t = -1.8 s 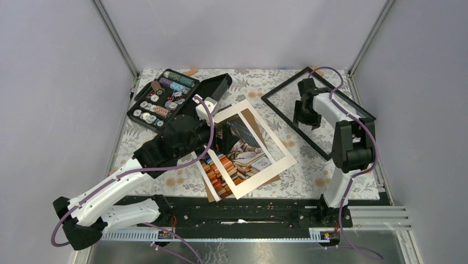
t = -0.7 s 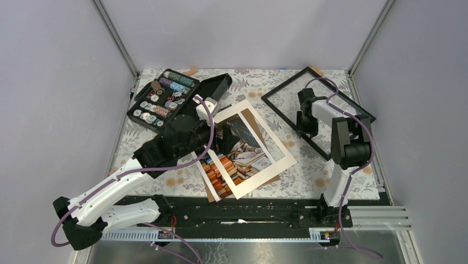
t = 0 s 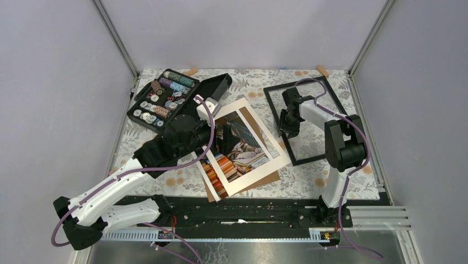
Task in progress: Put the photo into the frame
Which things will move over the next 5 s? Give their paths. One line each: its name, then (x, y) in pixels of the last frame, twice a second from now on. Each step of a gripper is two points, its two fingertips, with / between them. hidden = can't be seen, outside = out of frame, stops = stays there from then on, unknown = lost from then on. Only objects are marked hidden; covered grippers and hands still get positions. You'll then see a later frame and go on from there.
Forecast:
robot's left gripper: (221, 126)/(240, 138) (231, 132)/(249, 141) (262, 146)/(280, 149) (268, 142)/(286, 142) (270, 141)/(287, 140) (266, 137)/(284, 138) (242, 145)/(259, 147) (235, 167)/(251, 167) (236, 170)/(252, 170) (237, 178)/(251, 175) (237, 177)/(251, 174)
robot's right gripper: (279, 135)/(287, 137) (303, 113)/(319, 122) (346, 128)/(361, 142) (343, 127)/(358, 141) (338, 126)/(352, 139) (319, 111)/(334, 122) (264, 131)/(279, 135) (269, 148)/(286, 152) (276, 153)/(295, 158) (268, 151)/(285, 156) (263, 157)/(278, 163)

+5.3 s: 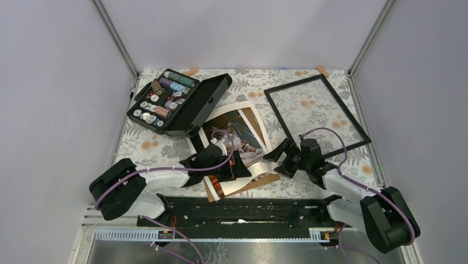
cream mat border: (238, 146) (240, 145) (240, 145) (239, 145) (237, 148) (234, 153) (232, 156) (231, 156) (231, 156) (232, 153) (244, 143)
robot's left gripper: (237, 177)/(251, 174) (236, 177)/(251, 173) (236, 177)/(250, 174) (235, 173)/(251, 172) (243, 173)/(258, 172) (251, 178)/(264, 176) (256, 176)/(269, 174) (241, 166)/(257, 168) (220, 175)/(237, 175) (217, 168)/(234, 168) (223, 158)/(239, 163)
robot's right gripper: (263, 157)/(273, 168) (271, 156)/(282, 168) (276, 157)/(292, 165) (268, 159)/(284, 165) (271, 166)/(284, 176) (270, 160)/(279, 173) (270, 158)/(277, 172) (266, 173)/(279, 184) (240, 194)/(254, 202) (235, 195)/(239, 199) (245, 180)/(245, 180)

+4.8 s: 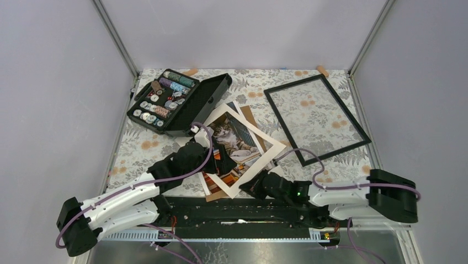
cream mat border: (234, 147) (264, 136) (312, 99) (309, 62) (274, 29) (282, 110) (284, 120) stops
robot's left gripper: (219, 161)/(236, 163) (232, 151)/(246, 164) (225, 129)/(244, 137) (225, 126)/(245, 133) (222, 127)/(242, 134) (215, 132)/(234, 139) (217, 132)/(236, 140) (220, 120)/(240, 130) (218, 120)/(238, 129) stops
robot's right gripper: (240, 186)/(240, 186) (256, 164)/(256, 164) (272, 119)/(272, 119) (276, 104)/(276, 104) (293, 87)/(293, 87) (308, 137)/(308, 136) (300, 143)/(315, 126) (272, 155)/(289, 163) (281, 148)/(288, 163) (288, 145)/(292, 156) (291, 149)/(291, 149)

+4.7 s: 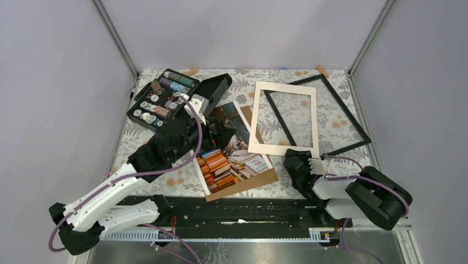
cream mat border: (284, 119) (287, 120) (290, 121) (291, 121) (298, 117) (305, 116) (312, 114) stops
robot's left gripper: (216, 119)/(235, 128) (216, 120)/(235, 130) (220, 125)/(238, 135) (226, 130)/(243, 141) (231, 136)/(248, 148) (234, 140)/(251, 153) stops
robot's right gripper: (289, 149)/(291, 154) (296, 141)/(296, 141) (316, 138)/(316, 138) (320, 130)/(320, 130) (327, 126)/(327, 126) (338, 129)/(338, 129) (349, 131)/(349, 131) (347, 131)/(347, 131) (347, 127)/(347, 127) (344, 127)/(344, 127) (345, 129)/(346, 132)

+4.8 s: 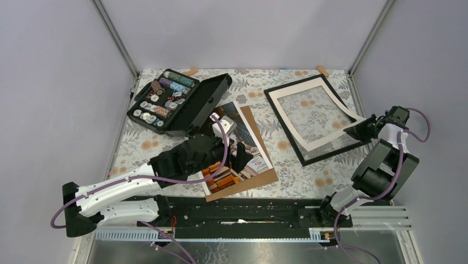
robot's left gripper: (235, 141)/(253, 155) (235, 141)/(253, 155) (235, 141)/(253, 155) (235, 141)/(253, 155) (235, 142)/(253, 155) (235, 142)/(253, 155) (235, 142)/(253, 155) (235, 142)/(253, 155) (234, 141)/(253, 154) (235, 145)/(255, 154) (229, 170)/(248, 173)
robot's right gripper: (345, 130)/(345, 130) (346, 132)/(353, 142) (328, 131)/(336, 141) (308, 144)/(317, 153) (306, 142)/(314, 151) (307, 138)/(317, 148) (304, 142)/(315, 152) (326, 125)/(338, 138) (332, 130)/(344, 143) (293, 119)/(308, 128) (264, 165)/(277, 171)

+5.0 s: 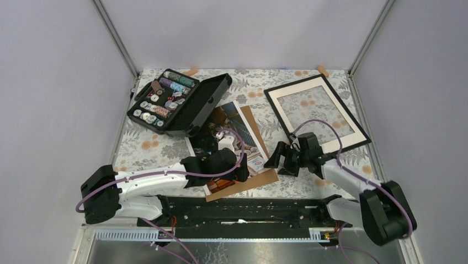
photo of cat and books: (226, 147) (223, 147) (221, 148) (219, 149) (218, 149) (218, 149) (258, 116) (310, 74) (317, 116) (306, 118) (293, 116)
robot's left gripper: (229, 170)/(248, 173) (229, 178)/(248, 178) (232, 178)/(250, 177) (233, 178)/(250, 178) (233, 178)/(250, 178) (233, 178)/(250, 179) (232, 160)/(249, 166) (227, 130)/(246, 144) (216, 131)/(236, 143) stops
robot's right gripper: (264, 165)/(277, 172) (266, 164)/(274, 171) (266, 159)/(272, 168) (261, 156)/(265, 163) (257, 150)/(260, 154) (253, 153)/(253, 153) (274, 141)/(274, 141) (331, 93)/(331, 93) (311, 136)/(311, 136) (296, 139)/(296, 139) (292, 132)/(292, 132)

